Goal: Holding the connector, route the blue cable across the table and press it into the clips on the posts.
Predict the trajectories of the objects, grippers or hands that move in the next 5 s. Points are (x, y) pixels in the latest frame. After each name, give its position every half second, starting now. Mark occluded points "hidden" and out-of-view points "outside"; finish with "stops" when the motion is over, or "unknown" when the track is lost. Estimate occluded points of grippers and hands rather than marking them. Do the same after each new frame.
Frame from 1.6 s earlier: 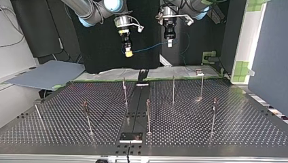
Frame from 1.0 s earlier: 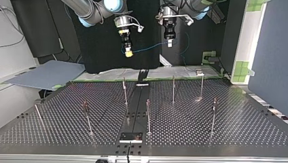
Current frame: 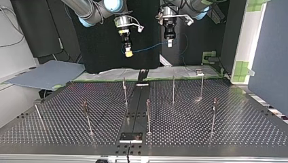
blue cable: (170, 43) (170, 43) (170, 43) (170, 43) (170, 43) (170, 43) (170, 42) (171, 41) (171, 40) (172, 40) (175, 45)
robot's left gripper: (170, 46) (170, 46) (170, 46) (170, 46) (170, 46) (170, 46) (170, 46) (174, 45) (178, 45) (180, 42) (185, 48)
robot's right gripper: (130, 54) (130, 54) (130, 54) (130, 54) (130, 54) (130, 54) (131, 49) (131, 49) (131, 49) (130, 53) (138, 61)

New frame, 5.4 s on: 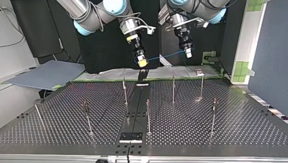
blue cable: (179, 52) (187, 60) (194, 67) (199, 75) (202, 83) (204, 87) (205, 93) (206, 100) (208, 104) (208, 106) (208, 108)
robot's left gripper: (190, 57) (202, 65) (216, 74) (223, 85) (226, 91) (228, 96) (232, 99) (234, 105) (236, 113) (229, 114) (230, 114)
robot's right gripper: (144, 63) (149, 69) (155, 73) (159, 77) (163, 83) (168, 88) (172, 96) (174, 106) (176, 118) (175, 123) (171, 122)

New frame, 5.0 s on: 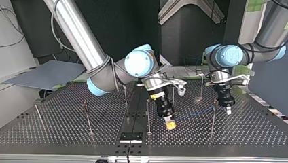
blue cable: (208, 108) (210, 108) (209, 107) (208, 106) (208, 106) (208, 106) (208, 106) (207, 107) (207, 107) (207, 107) (206, 99)
robot's left gripper: (230, 114) (232, 109) (227, 102) (223, 93) (218, 88) (207, 87) (205, 101) (204, 110) (203, 114) (202, 114) (201, 106)
robot's right gripper: (171, 122) (172, 117) (169, 111) (169, 109) (168, 109) (167, 110) (166, 110) (165, 110) (163, 110) (163, 110) (162, 106)

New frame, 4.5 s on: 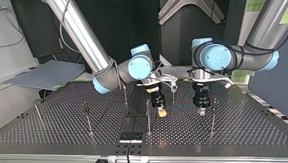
blue cable: (207, 107) (206, 99) (204, 92) (203, 85) (202, 78) (202, 74) (201, 77) (199, 81) (198, 85) (197, 85) (198, 82)
robot's left gripper: (202, 114) (201, 106) (198, 97) (193, 84) (187, 69) (185, 73) (184, 79) (187, 89) (188, 94) (189, 92) (186, 86)
robot's right gripper: (163, 110) (162, 106) (158, 94) (158, 85) (157, 82) (155, 78) (154, 81) (151, 83) (146, 87) (145, 88) (143, 88)

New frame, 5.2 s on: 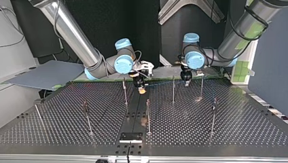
blue cable: (198, 81) (198, 78) (197, 74) (195, 73) (194, 74) (193, 75) (193, 77) (193, 77) (192, 77) (190, 79) (189, 82)
robot's left gripper: (186, 83) (185, 79) (180, 75) (169, 78) (162, 77) (161, 84) (160, 88) (160, 88) (161, 88) (161, 91) (164, 95)
robot's right gripper: (143, 88) (142, 88) (141, 89) (139, 90) (138, 91) (138, 91) (138, 91) (137, 91) (135, 95) (130, 98) (126, 100)

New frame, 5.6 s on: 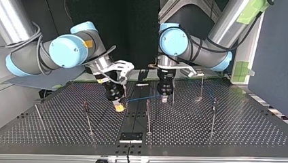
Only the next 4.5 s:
blue cable: (187, 84) (186, 87) (184, 91) (182, 94) (181, 93) (181, 90) (180, 85) (180, 82) stops
robot's left gripper: (165, 102) (164, 109) (166, 116) (167, 121) (167, 117) (166, 109) (162, 97) (153, 95) (136, 93) (128, 96)
robot's right gripper: (122, 104) (121, 105) (118, 109) (109, 111) (105, 113) stops

